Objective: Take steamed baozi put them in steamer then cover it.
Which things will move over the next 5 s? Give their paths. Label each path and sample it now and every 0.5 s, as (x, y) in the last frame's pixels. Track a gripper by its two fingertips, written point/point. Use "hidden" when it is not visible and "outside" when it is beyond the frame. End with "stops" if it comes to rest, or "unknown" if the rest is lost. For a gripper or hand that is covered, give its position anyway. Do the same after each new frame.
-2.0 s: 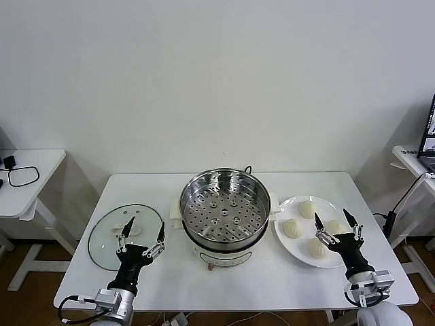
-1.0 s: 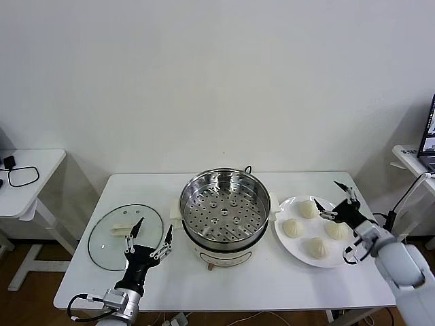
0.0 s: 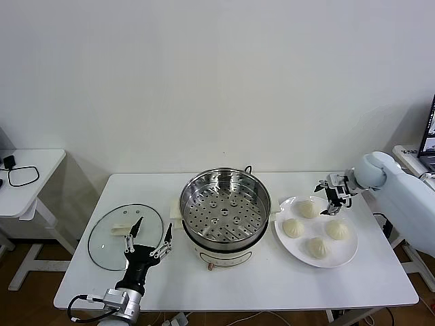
white baozi: (308, 209) (308, 209) (308, 209) (306, 209) (308, 207) (289, 198) (265, 186) (241, 175) (231, 186) (224, 192) (222, 193)
robot's left gripper: (143, 216)/(173, 222) (143, 216)/(173, 221) (141, 217)/(171, 222) (142, 218)/(172, 223) (142, 218)/(173, 223) (141, 217)/(172, 223) (135, 219)/(166, 224) (129, 219)/(159, 223) (124, 219)/(154, 224) stops
robot's right gripper: (317, 190)/(323, 212) (313, 194)/(319, 215) (310, 196)/(315, 217) (308, 197)/(312, 215) (309, 195)/(313, 213) (300, 169)/(311, 187) (255, 164)/(276, 175) (226, 178)/(249, 183) (219, 189)/(239, 191) (212, 190)/(236, 194) (237, 168)/(260, 181)

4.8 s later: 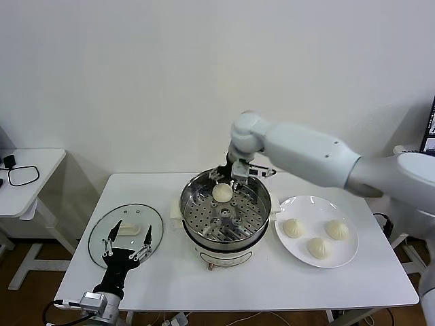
white baozi: (293, 228) (293, 228) (293, 228) (293, 228) (293, 228) (292, 228) (294, 227) (301, 218) (291, 201) (252, 194) (218, 199)
robot's left gripper: (123, 220)/(153, 224) (126, 218)/(157, 222) (131, 216)/(162, 221) (133, 217)/(163, 222) (133, 218)/(164, 223) (134, 219)/(163, 224) (133, 220)/(163, 224) (134, 220)/(164, 224) (131, 221)/(161, 226) (129, 222)/(158, 226) (126, 223)/(156, 228)
robot's right gripper: (218, 180)/(242, 188) (279, 168)/(297, 190) (301, 195)/(310, 219) (297, 209)/(303, 232) (293, 214)/(298, 236) (292, 215)/(297, 237) (293, 216)/(297, 234) (302, 207)/(307, 226) (289, 187)/(294, 208) (241, 184)/(246, 206) (211, 193)/(216, 213)

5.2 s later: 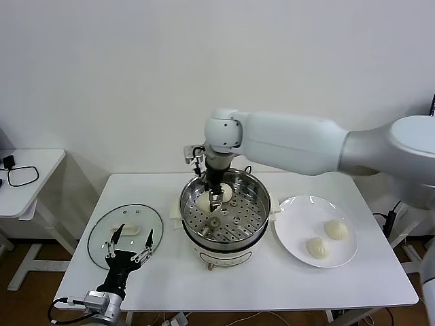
white baozi: (208, 202) (204, 210) stops
white baozi: (318, 247) (318, 247) (318, 247) (318, 247) (318, 247) (318, 247) (318, 247) (318, 247) (320, 244) (317, 204) (280, 177)
robot's left gripper: (125, 223)/(155, 228) (124, 224)/(154, 228) (127, 224)/(156, 228) (127, 225)/(157, 229) (130, 225)/(160, 230) (131, 226)/(160, 231) (132, 227)/(161, 232) (134, 227)/(164, 232) (136, 227)/(165, 233) (135, 225)/(164, 231) (131, 226)/(160, 231)
robot's right gripper: (205, 196)/(210, 216) (201, 200)/(205, 223) (232, 178)/(238, 201) (298, 183)/(308, 208) (318, 214)/(331, 238) (318, 229)/(329, 253) (316, 232)/(327, 256) (316, 236)/(325, 255) (318, 231)/(327, 250) (309, 187)/(322, 206) (266, 165)/(287, 177)

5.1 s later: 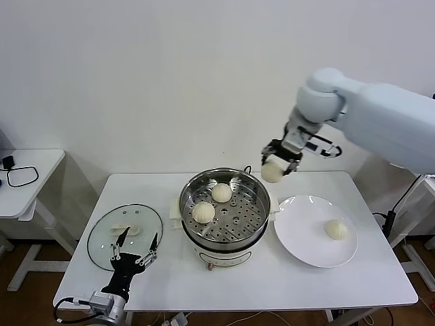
white baozi: (273, 172) (237, 193) (227, 217) (225, 226) (224, 230) stops
robot's left gripper: (130, 226)/(159, 232) (126, 229)/(155, 234) (125, 229)/(153, 234) (122, 230)/(151, 235) (122, 230)/(150, 235) (124, 229)/(153, 234) (127, 228)/(156, 233) (130, 228)/(159, 233) stops
robot's right gripper: (256, 167)/(278, 178) (225, 196)/(248, 200) (215, 220)/(238, 222) (213, 230)/(236, 232) (210, 230)/(238, 233) (241, 195)/(269, 207) (307, 189)/(327, 212) (334, 204)/(346, 228) (338, 212)/(348, 235) (337, 214)/(345, 236) (335, 215)/(343, 238)

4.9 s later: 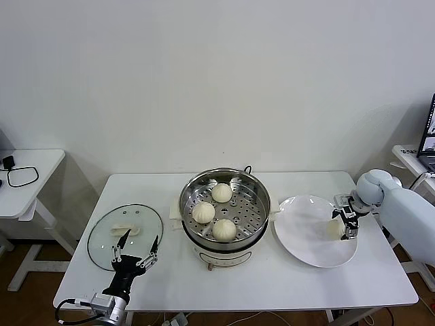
white baozi: (336, 230) (335, 228) (340, 215) (326, 190) (281, 188) (252, 196) (243, 203) (243, 207) stops
robot's left gripper: (132, 229)/(160, 234) (133, 229)/(162, 234) (136, 228)/(164, 233) (136, 225)/(164, 231) (131, 225)/(159, 231) (126, 226)/(154, 231) (125, 227)/(152, 232) (124, 227)/(152, 232) (125, 227)/(153, 232) (124, 222)/(152, 227) (121, 216)/(150, 220)
robot's right gripper: (335, 215)/(343, 238) (335, 218)/(342, 236) (338, 206)/(345, 225) (320, 179)/(328, 199) (276, 178)/(285, 200) (248, 190)/(257, 210) (241, 197)/(248, 215) (241, 199)/(248, 218) (245, 190)/(253, 212) (262, 169)/(266, 193) (279, 133)/(267, 156)

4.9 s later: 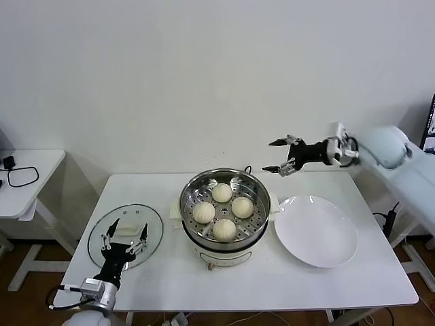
glass lid with cream handle: (126, 237) (126, 237) (126, 237) (126, 237) (126, 237) (126, 237) (126, 237) (126, 237) (121, 232) (112, 218) (126, 206)
robot's left gripper: (121, 218)/(150, 222) (122, 211)/(151, 215) (120, 211)/(150, 216) (110, 213)/(134, 225) (116, 222)/(128, 237) (120, 214)/(127, 229) (122, 207)/(129, 221) (128, 210)/(131, 217) (128, 210)/(128, 212) (109, 192)/(110, 194) (133, 176)/(135, 179)
robot's right gripper: (273, 139)/(265, 164) (311, 131)/(287, 144) (335, 174)/(306, 177) (345, 201)/(315, 199) (345, 208)/(316, 204) (345, 211)/(316, 208) (343, 214)/(314, 211) (339, 218)/(311, 215) stops

